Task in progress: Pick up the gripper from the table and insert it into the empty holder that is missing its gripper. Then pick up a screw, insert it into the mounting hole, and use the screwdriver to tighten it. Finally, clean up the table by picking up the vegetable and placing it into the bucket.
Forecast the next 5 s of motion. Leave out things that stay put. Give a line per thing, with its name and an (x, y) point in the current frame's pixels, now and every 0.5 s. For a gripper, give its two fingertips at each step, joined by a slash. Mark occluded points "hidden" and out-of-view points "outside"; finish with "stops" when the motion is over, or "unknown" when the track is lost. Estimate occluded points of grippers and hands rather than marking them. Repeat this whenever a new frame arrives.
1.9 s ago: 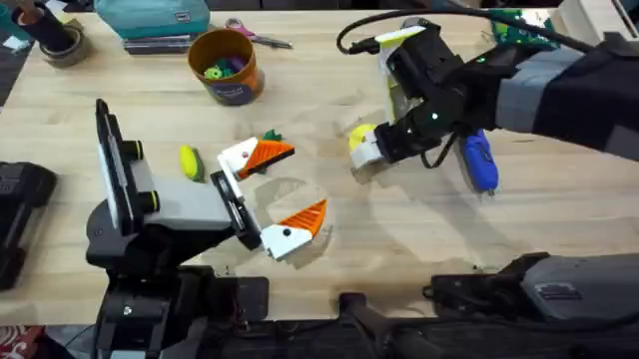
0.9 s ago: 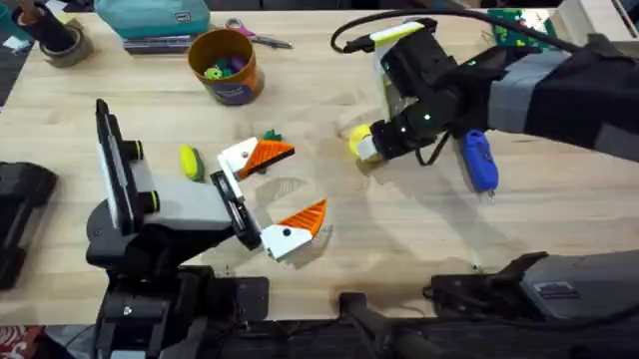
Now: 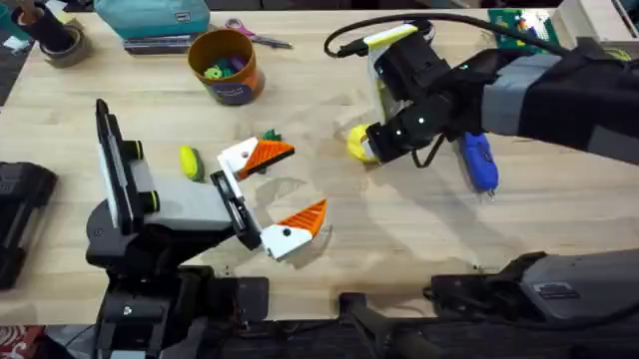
small black screw: hidden hidden hidden (391, 79) (373, 67) hidden hidden hidden hidden hidden hidden
right gripper: (369, 157)/(372, 153) (371, 156)/(374, 152) (390, 113)/(394, 109) (389, 78)/(393, 74) (342, 80)/(346, 76) (280, 118)/(284, 114) (251, 142)/(255, 138) (246, 143)/(250, 139) (241, 146)/(245, 142) (241, 151)/(245, 147) (241, 155)/(245, 151)

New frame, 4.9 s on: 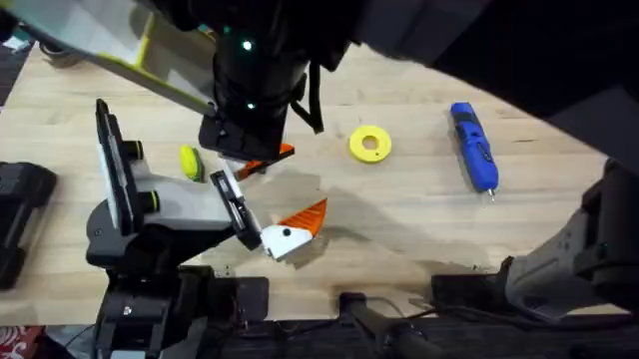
right gripper: (241, 155)/(245, 151) (243, 157)/(247, 153) (243, 157)/(247, 153) (243, 157)/(247, 153) (243, 157)/(247, 153) (243, 157)/(247, 153) (243, 158)/(247, 151) (238, 171)/(250, 142) (238, 165)/(259, 114) (242, 141)/(271, 76) (299, 99)/(332, 29)

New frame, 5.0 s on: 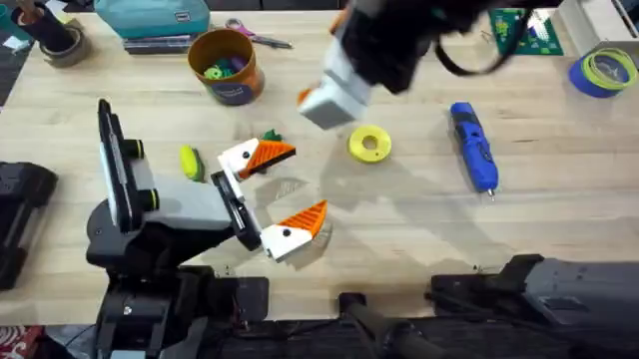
small black screw: (246, 155) (246, 155) (246, 155) (246, 155) (249, 161) (256, 173) (260, 179) stops
left gripper: (296, 150)/(326, 200) (296, 150)/(326, 200) (296, 150)/(326, 200) (296, 150)/(326, 200) (299, 155)/(322, 193) (305, 165)/(315, 181) (309, 171)/(310, 174) stops
right gripper: (299, 99)/(332, 29) (364, 138)/(376, 81) (366, 149)/(370, 90) (369, 161)/(363, 99) (383, 145)/(389, 90) (406, 111)/(437, 69) (466, 81)/(509, 59) (499, 89)/(547, 74) (455, 120)/(504, 107) (447, 135)/(495, 124) (442, 138)/(491, 128)

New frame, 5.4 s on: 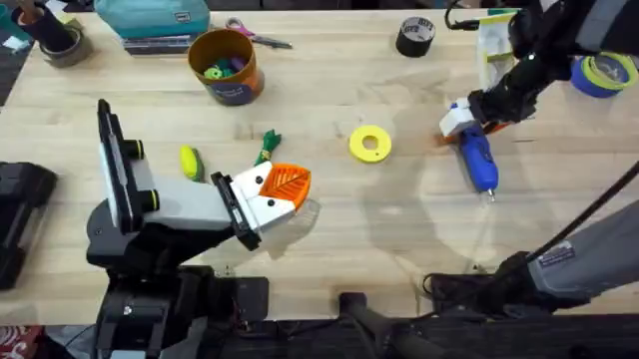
blue electric screwdriver: (475, 149) (475, 142) (494, 74) (487, 2) hidden (307, 3) (262, 18) (236, 29) (221, 35) (216, 36) (214, 37)
right gripper: (438, 141)/(488, 132) (453, 129)/(482, 127) outside outside outside outside outside outside outside outside outside

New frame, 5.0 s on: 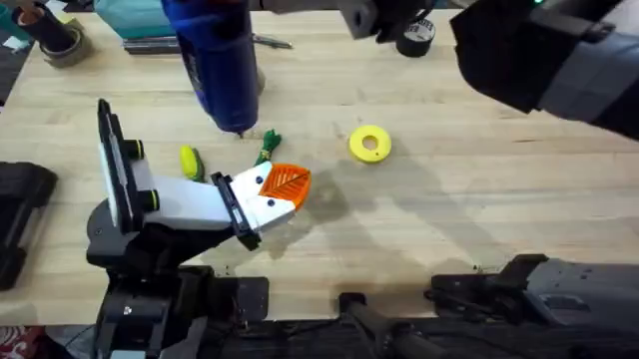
blue electric screwdriver: (214, 37) (214, 50) (221, 59) (226, 68) (226, 72) (226, 75) (227, 80) (228, 85) stops
right gripper: outside (168, 14)/(192, 0) (184, 38)/(204, 6) (198, 61)/(214, 13) (202, 75)/(212, 27) (203, 83)/(212, 35) (207, 92)/(214, 44) (212, 99)/(217, 51) stops

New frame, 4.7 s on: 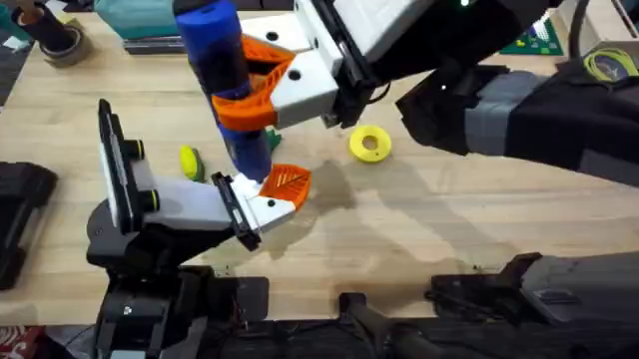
blue electric screwdriver: (229, 87) (229, 88) (229, 88) (228, 87) (229, 87) (231, 89) (219, 69) (204, 39) (209, 51) (213, 63) (219, 74)
right gripper: (213, 102)/(218, 54) (213, 103)/(218, 55) (213, 103)/(218, 55) (212, 102)/(217, 55) (213, 100)/(218, 53) (216, 105)/(221, 57) (195, 70)/(206, 38) (164, 15)/(185, 2) (173, 39)/(191, 7) (183, 63)/(198, 12) (198, 87)/(206, 37)

